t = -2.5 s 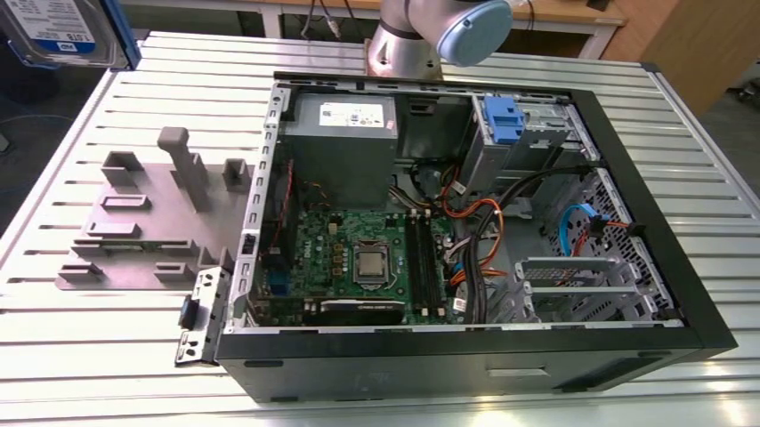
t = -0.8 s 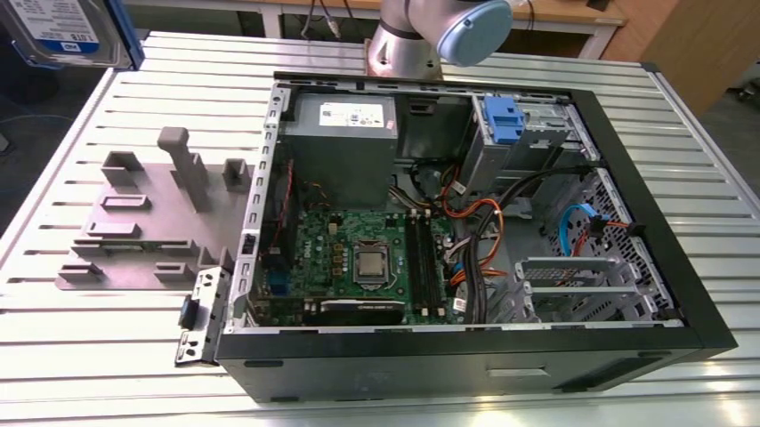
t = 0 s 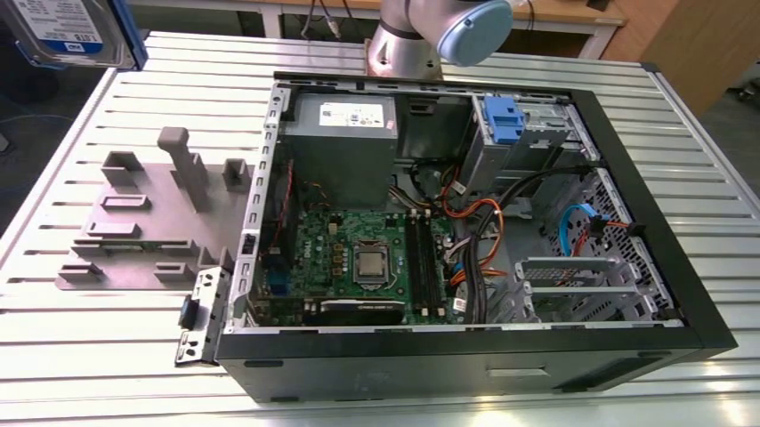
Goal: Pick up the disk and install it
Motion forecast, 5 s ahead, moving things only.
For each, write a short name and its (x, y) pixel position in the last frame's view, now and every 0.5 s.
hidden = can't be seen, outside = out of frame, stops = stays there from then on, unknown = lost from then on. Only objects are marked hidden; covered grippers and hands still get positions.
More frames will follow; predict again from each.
hard disk in blue caddy: (70, 24) (72, 24) (73, 24) (76, 24) (81, 24) (86, 24) (88, 24) (88, 24) (90, 24) stops

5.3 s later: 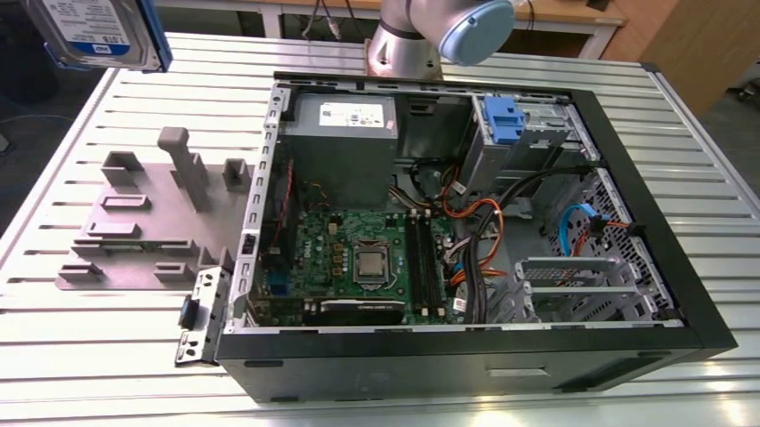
hard disk in blue caddy: (97, 25) (98, 25) (100, 25) (103, 25) (107, 25) (111, 25) (114, 25) (116, 26) stops

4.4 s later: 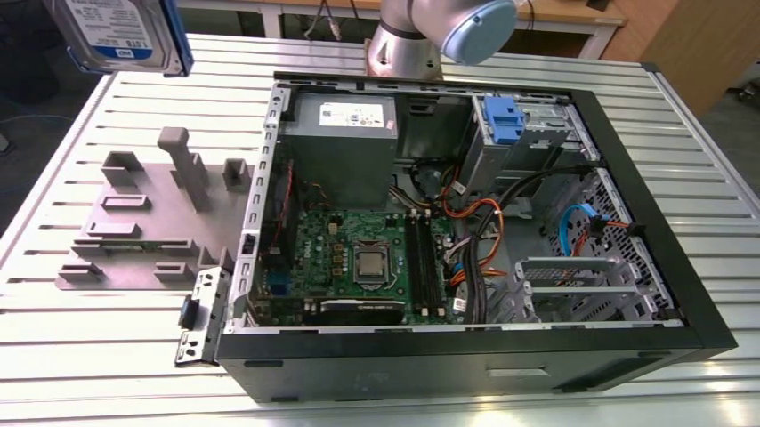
hard disk in blue caddy: (120, 27) (121, 28) (123, 29) (125, 29) (126, 30) (128, 30) (130, 31) (136, 31) (141, 32) (146, 32) (152, 33)

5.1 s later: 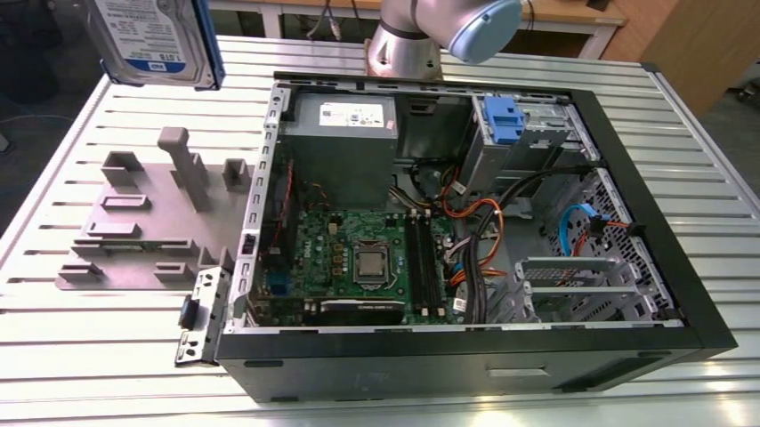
hard disk in blue caddy: (153, 33) (158, 33) (162, 33) (166, 34) (170, 34) (175, 34) (180, 34) (186, 34) (190, 34) (194, 34) (196, 34)

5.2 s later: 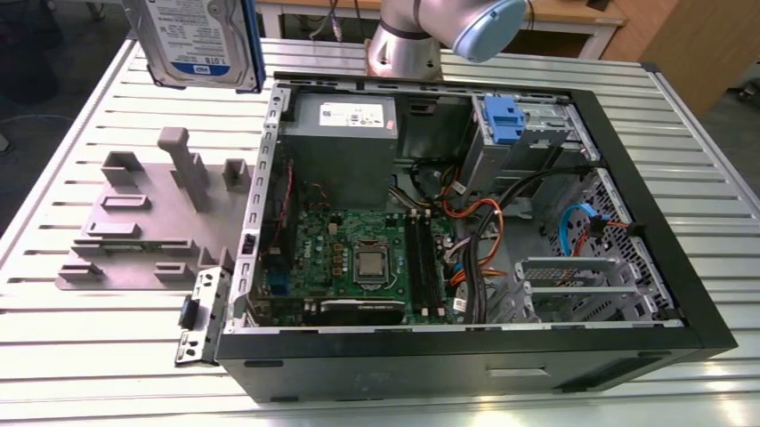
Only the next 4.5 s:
hard disk in blue caddy: (197, 34) (202, 34) (206, 34) (210, 34) (215, 34) (220, 34) (225, 34) (229, 34) (233, 34) (238, 34)

